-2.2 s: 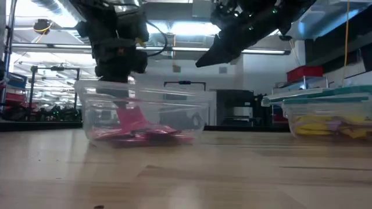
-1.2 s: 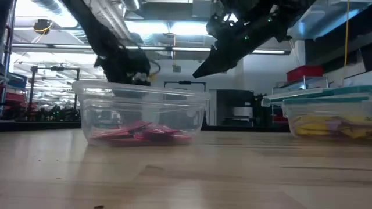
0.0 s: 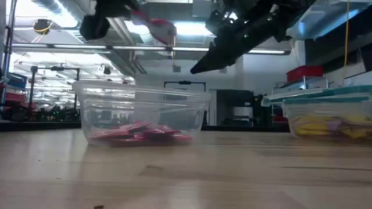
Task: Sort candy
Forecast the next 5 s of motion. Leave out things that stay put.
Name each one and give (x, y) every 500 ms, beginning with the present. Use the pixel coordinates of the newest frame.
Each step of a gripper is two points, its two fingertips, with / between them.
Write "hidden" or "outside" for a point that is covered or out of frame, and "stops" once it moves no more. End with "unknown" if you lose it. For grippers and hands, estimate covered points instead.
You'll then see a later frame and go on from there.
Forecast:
pink and white candy packet: (156, 28) (141, 56) (127, 92) (121, 131) stops
long pink candy packet: (177, 136) (177, 136) (177, 136) (177, 136) (177, 136) (177, 136) (178, 136) (180, 136) (182, 137) (194, 137) (198, 137)
left gripper: (133, 13)/(137, 10) (129, 42)/(134, 34) (128, 67)/(135, 48) (130, 60)/(138, 41) (118, 44)/(127, 32) (112, 51)/(122, 42) (108, 57)/(118, 49) stops
right gripper: (190, 71)/(192, 74) (187, 64)/(189, 67) (187, 65)/(189, 68) (183, 72)/(186, 75) (177, 91)/(181, 94) (176, 111)/(184, 113) (178, 127)/(189, 129) (186, 131)/(196, 132) (181, 130)/(189, 132) (191, 124)/(199, 126) (196, 125)/(207, 127)

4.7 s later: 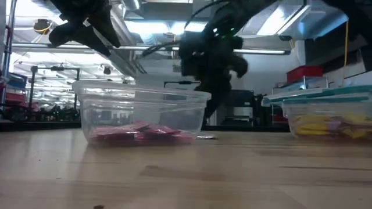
clear container with pink candy: (141, 114) (141, 114) (141, 114) (141, 114) (141, 114) (141, 114) (141, 114) (142, 114) (142, 114) (151, 115) (151, 115)
pink candy packet: (134, 127) (134, 127) (134, 127) (134, 127) (134, 127) (134, 127) (134, 127) (134, 127) (135, 128) (143, 128) (143, 128)
pink and white candy packet: (119, 131) (119, 131) (119, 131) (119, 131) (119, 131) (119, 131) (119, 131) (119, 131) (120, 132) (128, 131) (128, 131)
long pink candy packet: (198, 137) (198, 137) (198, 137) (196, 137) (198, 137) (202, 93) (186, 44) (156, 57) (127, 102) (135, 110) (140, 127)
left gripper: (110, 56)/(120, 47) (110, 54)/(119, 46) (110, 53)/(119, 45) (110, 53)/(120, 45) (111, 52)/(121, 44) (120, 48)/(129, 41) (129, 54)/(137, 48) (130, 58)/(137, 53) (127, 57)/(134, 52) (120, 56)/(128, 50) (115, 60)/(122, 56)
right gripper: (195, 122)/(203, 123) (197, 127)/(210, 130) (200, 131)/(218, 137) (196, 135)/(207, 139) (198, 136)/(204, 138) (206, 74)/(212, 78) (198, 13)/(205, 18) (171, 25)/(184, 43) (142, 68)/(161, 107) (145, 56)/(164, 87) (180, 39)/(196, 52)

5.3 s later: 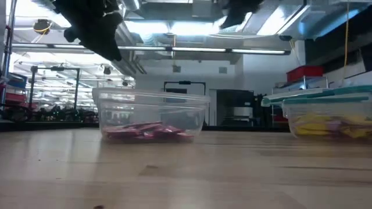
clear container with pink candy: (151, 115) (151, 115) (151, 115) (151, 115) (151, 115) (151, 115) (151, 115) (151, 115) (144, 115) (135, 114) (128, 114)
pink candy packet: (143, 128) (143, 128) (143, 128) (143, 128) (143, 128) (143, 128) (143, 128) (143, 128) (137, 128) (129, 128) (122, 128)
pink and white candy packet: (128, 131) (128, 131) (128, 131) (128, 131) (128, 131) (128, 131) (128, 131) (128, 131) (122, 131) (115, 132) (109, 132)
long pink candy packet: (140, 127) (140, 127) (140, 127) (140, 127) (140, 127) (140, 127) (140, 127) (140, 127) (134, 127) (126, 127) (118, 127)
clear lid with teal rim: (323, 95) (323, 95) (323, 95) (323, 95) (323, 95) (321, 95) (324, 92) (303, 74) (235, 61) (157, 49) (133, 58)
left gripper: (114, 61)/(121, 59) (112, 62)/(121, 60) (113, 57)/(122, 51) (114, 61)/(121, 57) (112, 61)/(118, 57) (112, 62)/(117, 57) (112, 62)/(117, 57) (111, 54)/(117, 50) outside outside (51, 23)/(57, 17)
right gripper: (220, 28)/(227, 27) (288, 29)/(299, 32) (339, 28)/(365, 38) (357, 68)/(371, 72) outside outside outside (334, 50)/(346, 59) (269, 34)/(280, 41) (187, 14)/(196, 17) (170, 36)/(175, 39)

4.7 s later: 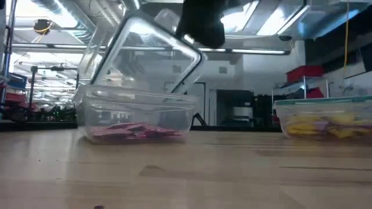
clear container with pink candy: (135, 114) (123, 114) (117, 113) (117, 113) (117, 113) (118, 113) (119, 113) (120, 113) (120, 113) (133, 113) (139, 113)
pink candy packet: (128, 128) (117, 128) (112, 128) (112, 128) (112, 128) (112, 128) (113, 128) (114, 128) (115, 128) (126, 129) (130, 129)
pink and white candy packet: (115, 132) (105, 133) (98, 134) (98, 134) (98, 134) (99, 133) (100, 133) (101, 132) (101, 132) (111, 133) (114, 133)
long pink candy packet: (125, 127) (113, 127) (108, 127) (108, 127) (108, 127) (108, 127) (109, 127) (110, 127) (110, 127) (122, 127) (126, 128)
clear lid with teal rim: (145, 62) (124, 56) (119, 59) (117, 68) (114, 77) (114, 79) (115, 79) (118, 81) (120, 82) (134, 83) (138, 84)
left gripper: outside (51, 23)/(57, 17) (41, 46)/(59, 36) (67, 51)/(80, 43) (94, 56)/(101, 50) (100, 62)/(107, 58) (102, 69)/(110, 65) (106, 69)/(113, 65) (113, 77)/(121, 74) (123, 81)/(131, 79) (130, 82)/(138, 80)
right gripper: (176, 36)/(182, 37) (166, 37)/(170, 41) (158, 52)/(162, 57) (182, 65)/(193, 69) (206, 78)/(223, 81) (197, 84)/(215, 88) (180, 89)/(198, 94) (171, 102)/(182, 107) (189, 44)/(196, 55) (170, 73)/(175, 81) (153, 99)/(157, 105)

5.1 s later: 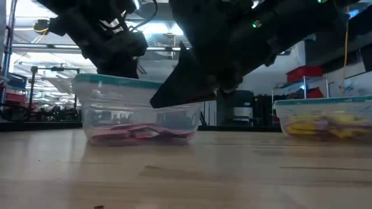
clear container with pink candy: (140, 113) (134, 113) (110, 112) (117, 112) (123, 112) (129, 113) (120, 112) (103, 113) (119, 114) (130, 114) (143, 114)
pink candy packet: (130, 129) (125, 129) (119, 130) (124, 130) (129, 130) (134, 131) (125, 131) (109, 131) (122, 130) (132, 130) (142, 131)
pink and white candy packet: (114, 134) (103, 134) (110, 133) (117, 133) (123, 133) (129, 134) (117, 135) (99, 136) (115, 132) (125, 132) (136, 133)
long pink candy packet: (127, 128) (121, 128) (116, 129) (121, 129) (126, 129) (131, 129) (122, 130) (106, 130) (119, 129) (129, 129) (139, 130)
clear lid with teal rim: (138, 84) (132, 80) (106, 84) (113, 84) (121, 85) (128, 85) (118, 82) (100, 80) (118, 88) (129, 89) (142, 88)
left gripper: (131, 82)/(139, 80) (128, 77)/(136, 75) (131, 81)/(139, 79) (137, 81)/(145, 79) (142, 81)/(150, 79) (147, 81)/(155, 80) (142, 79)/(151, 77) (134, 74)/(147, 70) (124, 71)/(148, 62) (137, 86)/(146, 84) (144, 84)/(153, 83)
right gripper: (150, 102)/(155, 108) (186, 46)/(193, 48) (165, 91)/(170, 97) (183, 89)/(188, 93) (201, 86)/(206, 90) (220, 84)/(224, 87) (206, 91)/(213, 95) (211, 91)/(215, 96) (213, 105)/(219, 109) (200, 119)/(206, 122) (222, 115)/(229, 116)

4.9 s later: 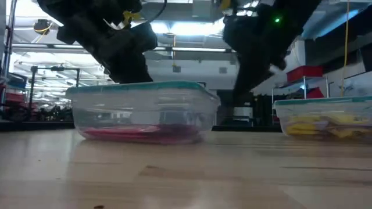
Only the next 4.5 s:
clear container with pink candy: (143, 114) (141, 114) (134, 114) (131, 114) (138, 110) (132, 111) (126, 111) (121, 111) (132, 113) (138, 115)
pink candy packet: (142, 131) (141, 131) (135, 131) (131, 130) (131, 131) (127, 132) (122, 132) (117, 132) (125, 130) (129, 129)
pink and white candy packet: (136, 132) (135, 134) (139, 133) (143, 133) (142, 135) (138, 135) (134, 135) (129, 135) (137, 132) (142, 131)
long pink candy packet: (139, 129) (138, 130) (136, 129) (134, 129) (134, 130) (129, 130) (125, 130) (120, 130) (128, 128) (132, 127)
clear lid with teal rim: (142, 89) (140, 87) (133, 86) (131, 84) (141, 80) (134, 80) (126, 81) (121, 81) (132, 88) (138, 93)
lidded container with yellow candy: (327, 119) (327, 119) (327, 119) (327, 119) (327, 119) (327, 119) (327, 119) (323, 119) (292, 117) (273, 116)
left gripper: (145, 85)/(153, 83) (142, 83)/(151, 81) (144, 83)/(152, 81) (145, 82)/(153, 80) (143, 75)/(152, 73) (137, 75)/(147, 72) (131, 74)/(142, 71) (90, 81)/(110, 72) (92, 93)/(101, 91) (113, 94)/(120, 91)
right gripper: (224, 113)/(231, 113) (214, 122)/(220, 125) (209, 102)/(215, 106) (206, 90)/(211, 93) (212, 100)/(220, 100) (235, 84)/(240, 86) (257, 69)/(260, 71) (309, 92)/(316, 92) (271, 89)/(276, 90) (319, 80)/(322, 83)

